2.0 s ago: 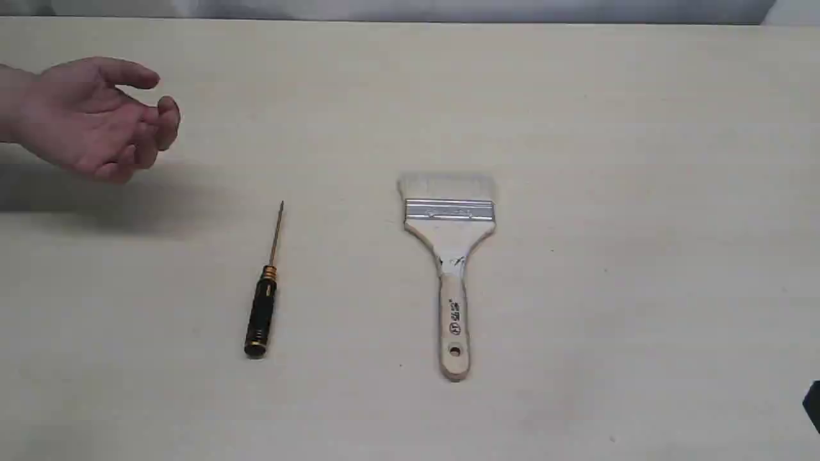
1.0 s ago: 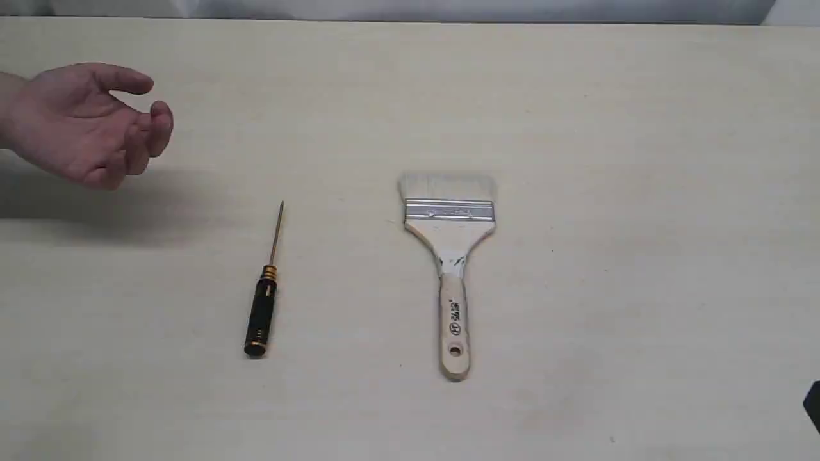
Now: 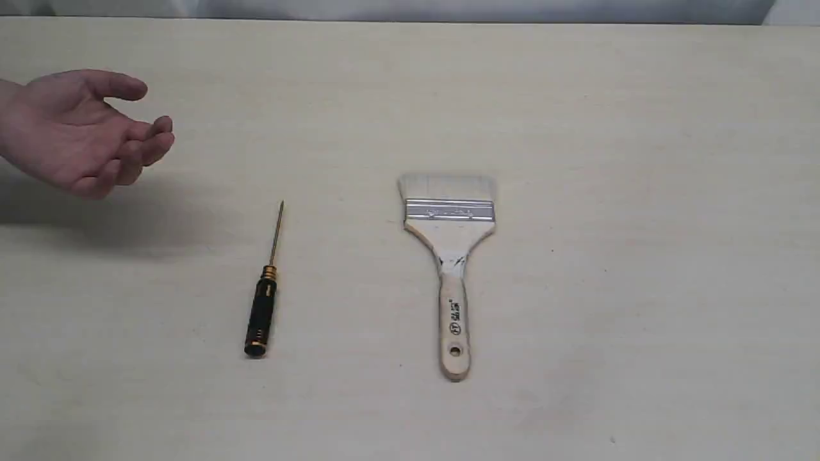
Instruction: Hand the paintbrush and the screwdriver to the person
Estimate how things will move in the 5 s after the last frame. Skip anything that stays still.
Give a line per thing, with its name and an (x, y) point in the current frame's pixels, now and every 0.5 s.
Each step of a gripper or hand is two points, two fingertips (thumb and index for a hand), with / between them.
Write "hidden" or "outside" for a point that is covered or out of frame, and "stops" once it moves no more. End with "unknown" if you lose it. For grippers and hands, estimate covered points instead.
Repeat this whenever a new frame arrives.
wide wooden-handled paintbrush: (451, 265) (451, 265) (451, 265) (451, 265) (451, 265) (451, 265) (451, 265) (451, 265) (449, 264) (443, 258) (443, 205)
human hand: (143, 91)/(164, 119) (155, 81)/(190, 119) (154, 78)/(193, 120) (156, 76)/(195, 118) (163, 79)/(201, 122) (171, 80)/(210, 123) (178, 81)/(219, 123) (186, 82)/(227, 124) (199, 96)/(242, 140) (202, 99)/(245, 143) (203, 107)/(244, 152)
robot's right gripper: outside outside outside outside outside (582, 117)/(640, 95) (436, 255)/(485, 240) (400, 269)/(461, 251) (430, 268)/(490, 254) (428, 274)/(465, 266) (430, 258)/(466, 244)

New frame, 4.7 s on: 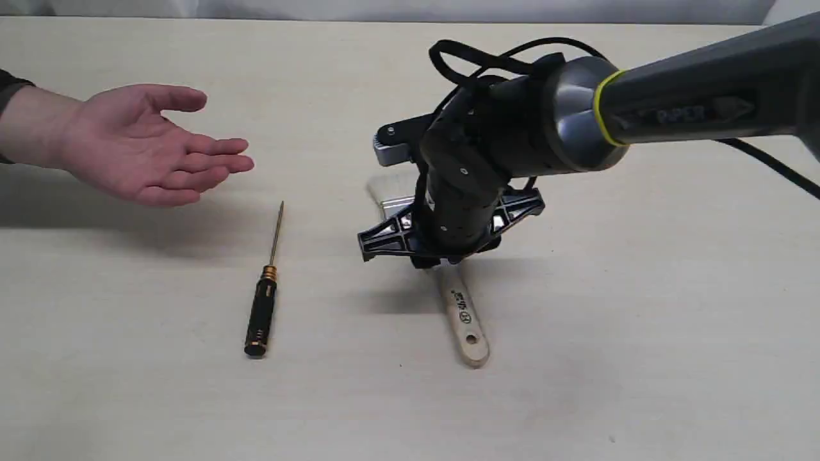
wide wooden-handled paintbrush: (441, 256) (445, 171) (299, 114) (178, 124) (154, 171) hidden hidden hidden hidden hidden hidden
human hand: (204, 100)/(246, 145) (203, 112)/(243, 158) (196, 112)/(242, 165) (186, 115)/(237, 179) (178, 96)/(190, 175) outside outside outside (164, 8)/(236, 73) (221, 38)/(274, 103) (236, 63)/(288, 128)
robot's right gripper: (427, 274)/(464, 263) (419, 217)/(457, 203) (280, 91)/(326, 79) (144, 155)/(186, 133) (139, 192)/(198, 159) (220, 182)/(260, 152) (326, 214)/(374, 187) (262, 259)/(325, 234) (246, 272)/(307, 249) (245, 298)/(300, 279) (251, 307)/(271, 296)

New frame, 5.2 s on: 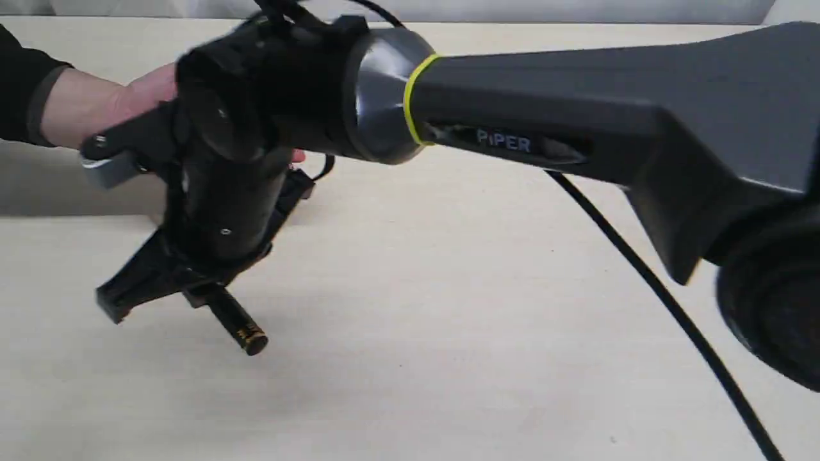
black and gold screwdriver: (206, 287) (99, 172) (158, 181) hidden hidden hidden hidden hidden hidden hidden hidden
human hand: (243, 70)/(300, 133) (225, 114)/(273, 191) (209, 138)/(264, 216) outside outside outside outside outside outside outside outside
robot's right gripper: (193, 303)/(214, 289) (72, 175)/(95, 156) (122, 207)/(163, 174) (217, 80)/(222, 76) (448, 155)/(454, 150) (702, 197)/(707, 192) outside outside outside outside outside

